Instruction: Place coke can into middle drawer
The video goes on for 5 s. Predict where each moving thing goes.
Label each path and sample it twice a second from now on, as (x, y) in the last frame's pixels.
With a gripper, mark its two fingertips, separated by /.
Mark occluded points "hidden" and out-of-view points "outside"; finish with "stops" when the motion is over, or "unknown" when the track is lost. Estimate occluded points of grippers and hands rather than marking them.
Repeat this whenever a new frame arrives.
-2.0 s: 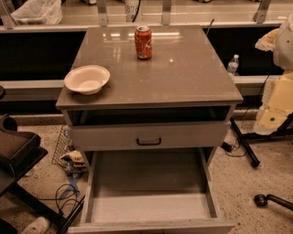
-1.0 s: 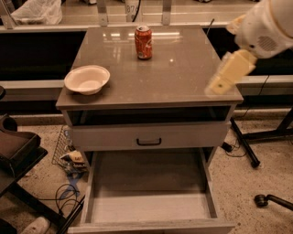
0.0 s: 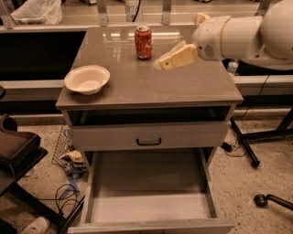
robot gripper: (157, 65)/(195, 17) (152, 59)/(192, 22) (147, 53)/(190, 26) (144, 48)/(186, 32) (144, 44)/(182, 35) (142, 44)/(178, 35) (136, 47)/(170, 36) (132, 47)/(163, 36) (134, 42)/(155, 34) (135, 39)/(149, 32) (134, 39)/(148, 32)

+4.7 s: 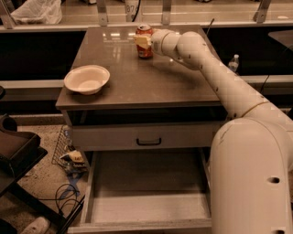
red coke can: (145, 41) (143, 41) (145, 38) (153, 32) (174, 21) (199, 18) (216, 31) (223, 56) (215, 90) (206, 114) (198, 137)
robot gripper: (135, 39)/(149, 32) (134, 39)/(148, 33) (135, 36)/(149, 30) (143, 29)/(157, 24) (163, 18)/(179, 13) (185, 14)/(204, 9) (201, 26)/(221, 21) (207, 51)/(228, 45) (202, 85)/(222, 79) (194, 108)/(214, 102) (186, 130)/(207, 126)

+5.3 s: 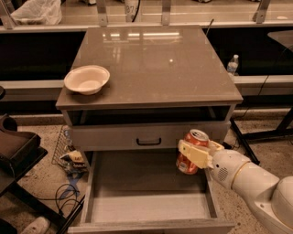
red coke can: (192, 152) (190, 152) (184, 152) (177, 161) (171, 177) (170, 179) (158, 181) (145, 183) (135, 184) (125, 187) (119, 192)
robot gripper: (181, 146)/(202, 141) (179, 147)/(200, 141) (174, 150)/(193, 140) (169, 162)/(184, 149) (165, 181)/(174, 163) (165, 183)/(174, 164) (152, 185)/(161, 166) (139, 187)/(148, 168) (128, 191)/(136, 171) (119, 195)/(126, 174) (112, 200)/(118, 178)

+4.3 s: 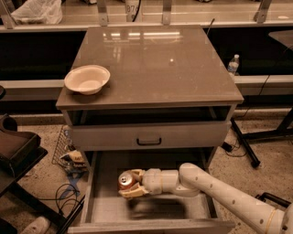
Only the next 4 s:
red coke can: (128, 186) (121, 190) (114, 195) (109, 199) (108, 200) (108, 202) stops
robot gripper: (121, 193)/(129, 172) (114, 198)/(121, 177) (107, 203)/(113, 181) (103, 207)/(107, 185) (102, 209)/(106, 186) (102, 210)/(107, 188) (102, 210)/(106, 189) (101, 212)/(104, 186) (106, 223)/(111, 176)

